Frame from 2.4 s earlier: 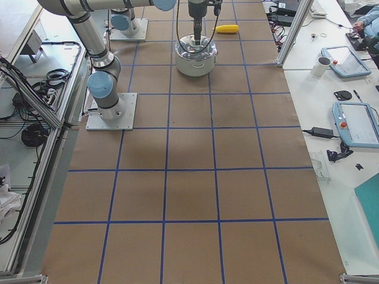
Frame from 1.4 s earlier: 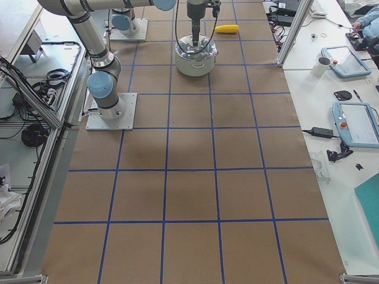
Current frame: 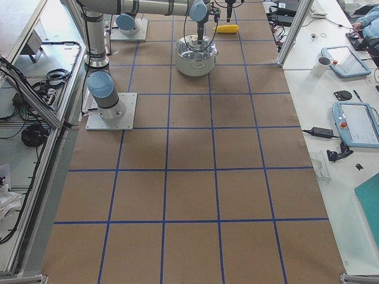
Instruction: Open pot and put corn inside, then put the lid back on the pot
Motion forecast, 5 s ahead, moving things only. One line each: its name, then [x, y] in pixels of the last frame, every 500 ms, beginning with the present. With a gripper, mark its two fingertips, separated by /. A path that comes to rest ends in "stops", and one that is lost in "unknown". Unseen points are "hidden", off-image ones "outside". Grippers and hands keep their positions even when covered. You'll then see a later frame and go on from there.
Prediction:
glass pot lid: [196, 47] [196, 47] [196, 47] [197, 44] [198, 42] [200, 41] [204, 47] [206, 51] [206, 54] stops
yellow corn cob: [227, 29] [227, 29] [227, 29] [226, 22] [224, 16] [222, 12] [215, 15] [208, 21] [199, 30] [191, 40] [193, 46]
left gripper: [200, 44]/[200, 40] [198, 45]/[198, 42] [197, 46]/[197, 43] [197, 43]/[197, 40] [198, 40]/[198, 38] [199, 39]/[199, 36] [203, 44]/[203, 42] [205, 48]/[205, 45] [205, 50]/[205, 47] stops
right gripper: [229, 22]/[229, 19] [229, 27]/[229, 24] [229, 32]/[229, 28] [228, 25]/[228, 22] [228, 19]/[228, 16] [226, 15]/[226, 12] [219, 17]/[219, 14] [212, 22]/[211, 20] [204, 31]/[204, 28] [198, 39]/[197, 36] [199, 38]/[198, 35]

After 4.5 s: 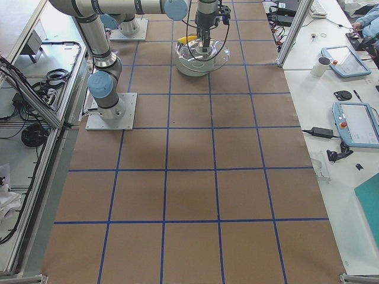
glass pot lid: [206, 56] [206, 55] [205, 55] [204, 53] [201, 48] [198, 43] [197, 44] [197, 45] stops
yellow corn cob: [191, 39] [193, 46] [196, 52] [197, 57] stops
left gripper: [205, 51]/[205, 49] [205, 51]/[205, 49] [205, 51]/[205, 49] [203, 49]/[203, 47] [201, 45]/[201, 43] [198, 41]/[198, 38] [197, 41]/[197, 39] stops

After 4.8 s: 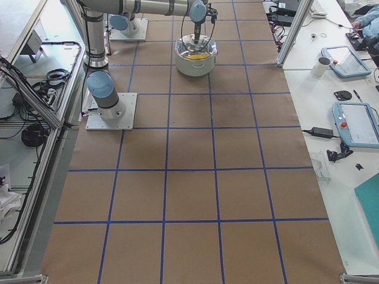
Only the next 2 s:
left gripper: [197, 44]/[197, 41] [200, 44]/[200, 41] [203, 45]/[203, 41] [206, 47]/[206, 43] [208, 49]/[208, 45]

